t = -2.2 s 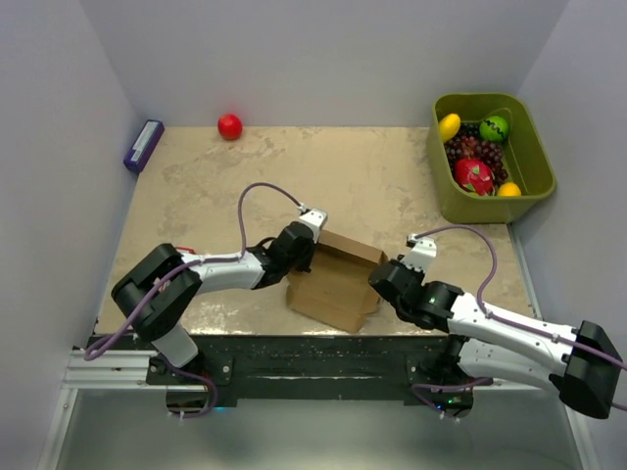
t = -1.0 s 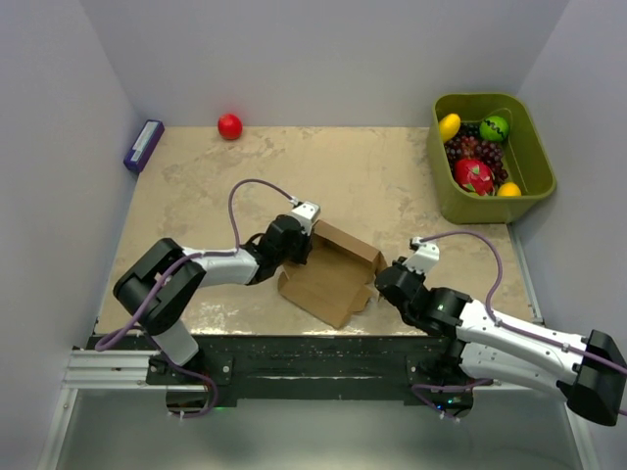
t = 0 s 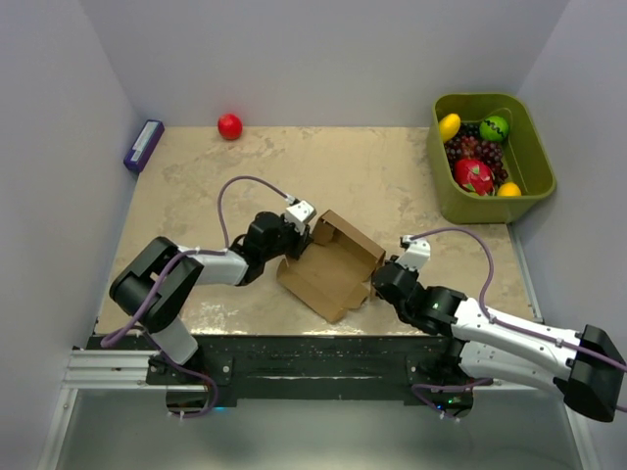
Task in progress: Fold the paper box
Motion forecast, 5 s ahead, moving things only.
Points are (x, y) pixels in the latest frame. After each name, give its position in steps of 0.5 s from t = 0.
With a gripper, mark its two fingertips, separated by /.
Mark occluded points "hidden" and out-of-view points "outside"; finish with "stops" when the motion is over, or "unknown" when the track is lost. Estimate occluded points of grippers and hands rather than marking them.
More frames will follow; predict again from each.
brown cardboard box: (331, 266) (333, 270) (337, 278) (342, 287) (349, 290) (355, 291) stops
robot's left gripper: (310, 235)/(313, 237) (311, 240)/(313, 242) (309, 255)/(310, 256) (317, 265)/(318, 265) (316, 271)/(317, 272) (321, 279)/(322, 279) (321, 281)/(322, 282) (321, 281)/(322, 282) (321, 282)/(322, 283) (319, 279)/(323, 281) (311, 271)/(323, 278)
robot's right gripper: (381, 276)/(381, 276) (369, 265)/(398, 271) (340, 248)/(367, 260) (324, 259)/(343, 276) (339, 262)/(355, 282) (352, 262)/(363, 280) (356, 256)/(363, 274) (363, 257)/(369, 270) (366, 252)/(371, 265) (364, 255)/(366, 261) (364, 255)/(366, 260)

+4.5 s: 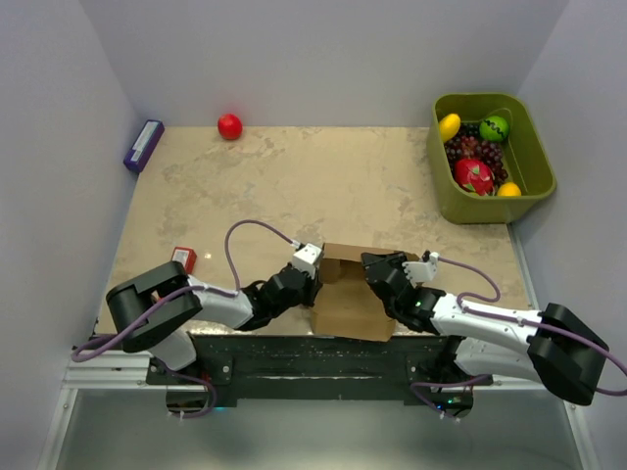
brown cardboard box: (357, 290) (356, 290) (355, 290) (353, 290) (352, 289) (353, 289) (354, 290) (354, 290) (354, 291) (351, 291) (338, 282)
robot's left gripper: (319, 280)/(322, 281) (311, 271)/(323, 279) (316, 261)/(327, 269) (323, 260)/(330, 265) (324, 259)/(329, 262) (324, 262)/(328, 265) (322, 273)/(328, 276) (319, 274)/(327, 278) (320, 270)/(328, 275) (321, 263)/(326, 265) (315, 253)/(316, 253)

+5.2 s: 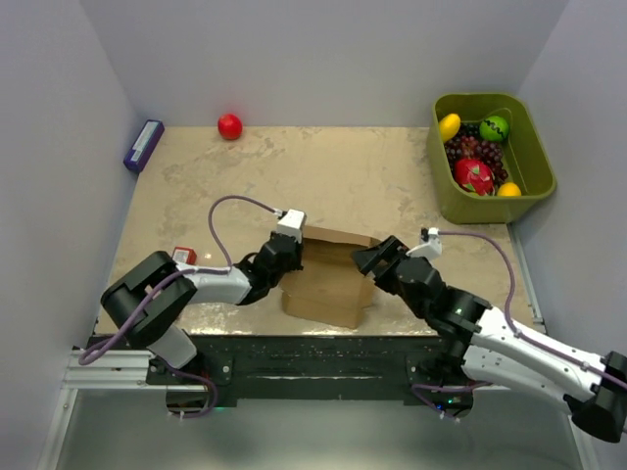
brown cardboard box: (329, 275) (318, 278) (316, 279) (311, 276) (307, 274) stops
robot's left gripper: (301, 245)/(302, 245) (292, 245)/(294, 245) (290, 245)/(292, 245) (289, 243)/(290, 243) (281, 235)/(283, 236) (281, 234)/(283, 235) (274, 240)/(275, 240) (264, 240)/(282, 243) (262, 244)/(291, 251) (262, 219)/(286, 222) (267, 233)/(285, 236)
robot's right gripper: (353, 253)/(372, 266) (361, 274)/(391, 277) (365, 275)/(393, 278) (377, 274)/(377, 274) (368, 272)/(368, 272) (365, 273)/(365, 273) (349, 271)/(381, 275) (348, 267)/(379, 271) (338, 257)/(368, 262) (331, 235)/(355, 243) (329, 235)/(350, 243)

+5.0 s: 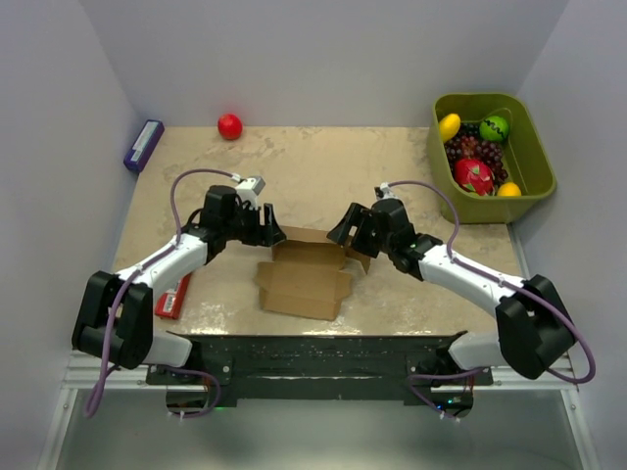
robot's right gripper: (329, 235)/(350, 243) (328, 233)/(344, 241) (327, 238)/(340, 246) (328, 239)/(335, 246) (330, 242)/(333, 246) (332, 242)/(332, 243) (337, 235)/(345, 246) (349, 250)/(355, 253) (352, 262)/(353, 262) (352, 255)/(353, 255) (343, 258)/(344, 258)

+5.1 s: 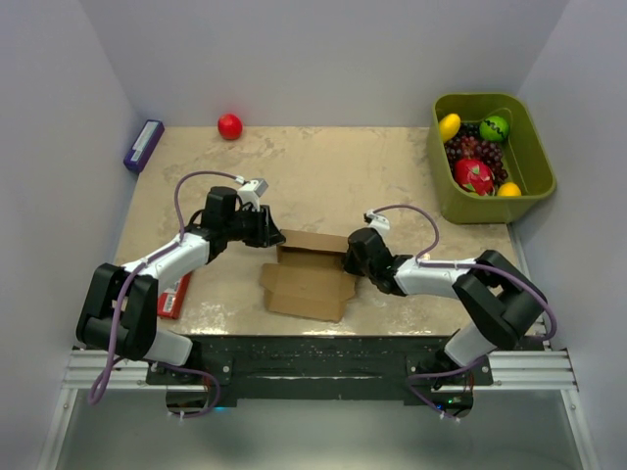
robot's left gripper: (277, 237)/(284, 238) (277, 238)/(285, 239) (274, 238)/(282, 240) (274, 239)/(282, 240) (273, 239)/(281, 241) (273, 239)/(282, 241) (273, 239)/(282, 241) (275, 239)/(284, 241) (278, 237)/(290, 241) (255, 196)/(280, 207) (328, 268)/(339, 276)
robot's right gripper: (343, 259)/(344, 259) (343, 261)/(348, 262) (336, 277)/(347, 278) (340, 289)/(349, 290) (335, 268)/(360, 268) (361, 246)/(391, 244) (361, 255)/(377, 252) (359, 256)/(360, 256) stops

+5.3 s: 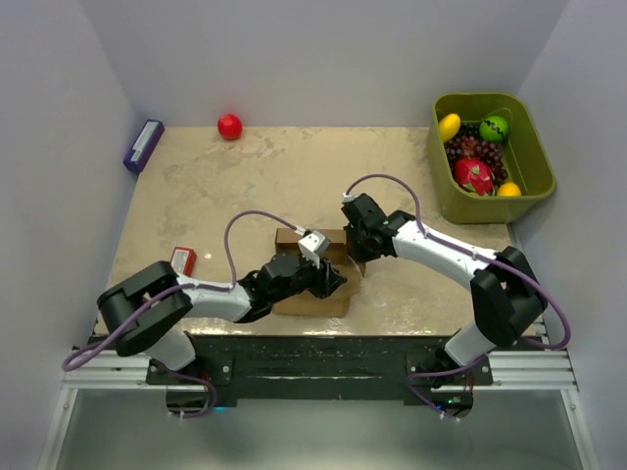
robot's left gripper: (339, 272)/(347, 278) (356, 291)/(359, 294) (358, 290)/(361, 293) (355, 285)/(366, 294) (321, 270)/(338, 283) (268, 222)/(289, 226) (274, 244)/(288, 247) stops
robot's right gripper: (360, 258)/(361, 258) (359, 257)/(360, 257) (357, 258)/(358, 258) (358, 259)/(358, 258) (359, 258)/(359, 258) (359, 258)/(360, 258) (360, 258)/(361, 258) (349, 255)/(350, 255) (336, 259)/(340, 259) (326, 245)/(357, 241) (372, 249)/(403, 250)

